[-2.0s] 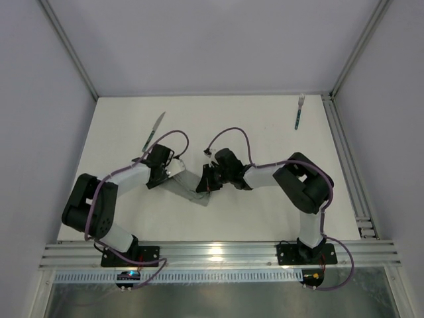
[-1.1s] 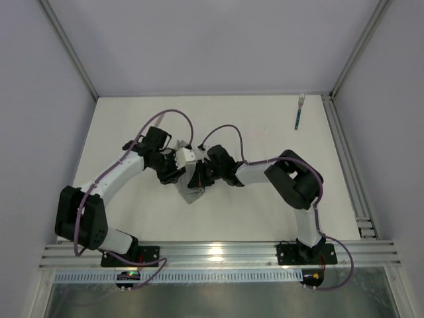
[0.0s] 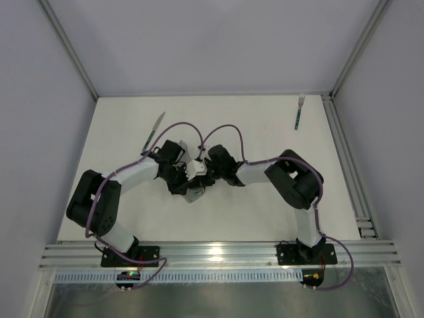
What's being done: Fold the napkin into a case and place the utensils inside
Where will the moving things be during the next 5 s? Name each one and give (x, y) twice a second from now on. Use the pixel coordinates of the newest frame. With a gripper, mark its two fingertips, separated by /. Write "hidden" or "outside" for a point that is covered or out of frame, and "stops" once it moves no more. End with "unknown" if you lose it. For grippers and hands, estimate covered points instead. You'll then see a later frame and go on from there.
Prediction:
grey cloth napkin: (187, 172) (187, 172) (185, 174) (181, 178) (179, 178) (178, 178) (177, 180) (176, 182) stops
robot's left gripper: (185, 194)/(185, 194) (187, 193)/(187, 193) (184, 189)/(186, 194) (168, 164)/(181, 173) (168, 166)/(180, 169) (176, 163)/(176, 163) (172, 170)/(172, 170) stops
robot's right gripper: (189, 186)/(190, 186) (188, 188)/(188, 188) (187, 192)/(187, 192) (186, 192)/(186, 192) (186, 192)/(186, 192) (186, 191)/(188, 191) (176, 184)/(182, 181) (176, 187)/(183, 182) (179, 189)/(180, 188) (178, 197)/(183, 193) (182, 199)/(184, 197)

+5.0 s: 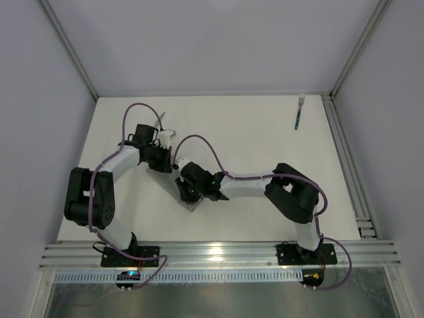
robot's left gripper: (171, 171)/(171, 171) (171, 171)/(171, 171) (168, 167)/(174, 168) (179, 176)/(182, 180) (187, 188)/(189, 194) (172, 183)/(176, 189) (179, 206)/(181, 214) (178, 199)/(180, 209) (182, 203)/(182, 207) stops

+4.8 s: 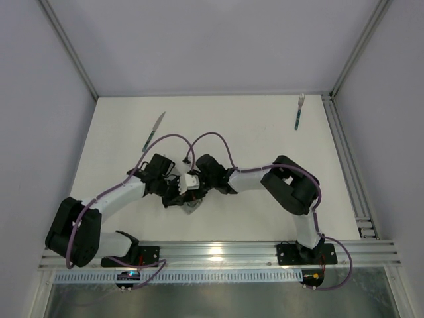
grey cloth napkin: (177, 185) (179, 189) (178, 192) (176, 197) (176, 200) (176, 201) (175, 195) (185, 188) (191, 182) stops
robot's left gripper: (183, 204)/(183, 204) (181, 208)/(181, 208) (180, 212)/(180, 212) (179, 206)/(179, 209) (166, 181)/(172, 187) (157, 189)/(159, 191) (148, 185)/(152, 188) (179, 164)/(182, 168) (168, 174)/(170, 180) (176, 184)/(176, 192) (176, 194)/(175, 204)
robot's right gripper: (183, 202)/(183, 202) (184, 208)/(184, 208) (182, 213)/(182, 213) (181, 215)/(181, 215) (180, 216)/(180, 216) (180, 216)/(180, 216) (179, 214)/(179, 214) (176, 206)/(176, 206) (180, 193)/(180, 193) stops

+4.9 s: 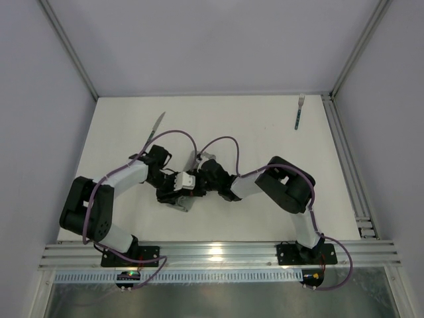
grey cloth napkin: (191, 180) (190, 180) (187, 180) (184, 179) (182, 179) (182, 179) (179, 179) stops
robot's left gripper: (176, 195)/(175, 204) (174, 198)/(174, 199) (178, 196)/(178, 196) (179, 196)/(179, 196) (175, 200)/(175, 200) (174, 198)/(174, 198) (174, 195)/(174, 195) (170, 193)/(170, 193) stops
robot's right gripper: (180, 193)/(180, 193) (180, 193)/(180, 193) (178, 193)/(178, 193) (174, 193)/(174, 193) (171, 193)/(175, 193) (176, 193)/(178, 193) (170, 195)/(170, 195) (169, 190)/(173, 191) (175, 185)/(176, 185) (168, 197)/(168, 197) (166, 196)/(166, 196)

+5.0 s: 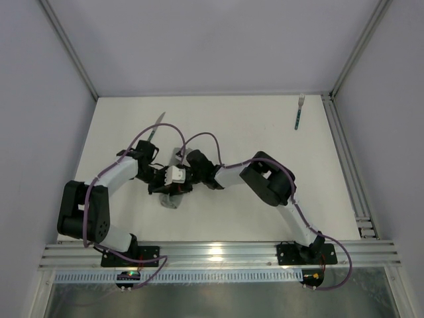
robot's left gripper: (168, 193)/(168, 193) (167, 192)/(167, 192) (165, 192)/(165, 193) (165, 192)/(165, 194) (167, 181)/(167, 193) (160, 157)/(166, 162) (168, 163)/(168, 163) (170, 165)/(172, 166) (165, 160)/(172, 165) (171, 168)/(171, 168) (171, 169)/(171, 169)
robot's right gripper: (166, 195)/(166, 195) (173, 188)/(173, 188) (194, 162)/(202, 162) (187, 161)/(194, 163) (187, 163)/(188, 163) (186, 164)/(188, 164) (173, 163)/(178, 163) (176, 165)/(181, 165) (177, 163)/(182, 164) (177, 164)/(184, 165) (184, 148)/(191, 149)

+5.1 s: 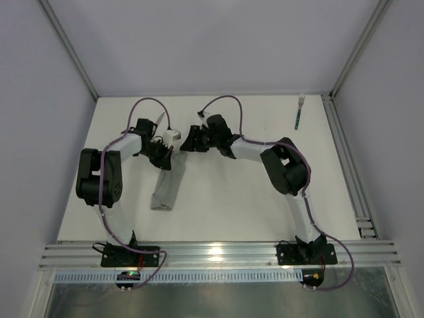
robot's left gripper: (171, 169)/(171, 169) (171, 169)/(171, 169) (170, 170)/(170, 170) (170, 173)/(170, 173) (170, 173)/(170, 173) (169, 172)/(170, 173) (149, 152)/(152, 153) (164, 162)/(164, 162) (167, 159)/(168, 159) (160, 155)/(166, 157) (167, 171)/(169, 172)
robot's right gripper: (181, 150)/(187, 150) (183, 153)/(183, 153) (179, 149)/(179, 149) (184, 148)/(189, 148) (174, 154)/(179, 154) (171, 160)/(172, 160) (170, 161)/(170, 161) (166, 159)/(166, 159) (167, 161)/(167, 161) (169, 159)/(169, 159) (167, 157)/(170, 158)

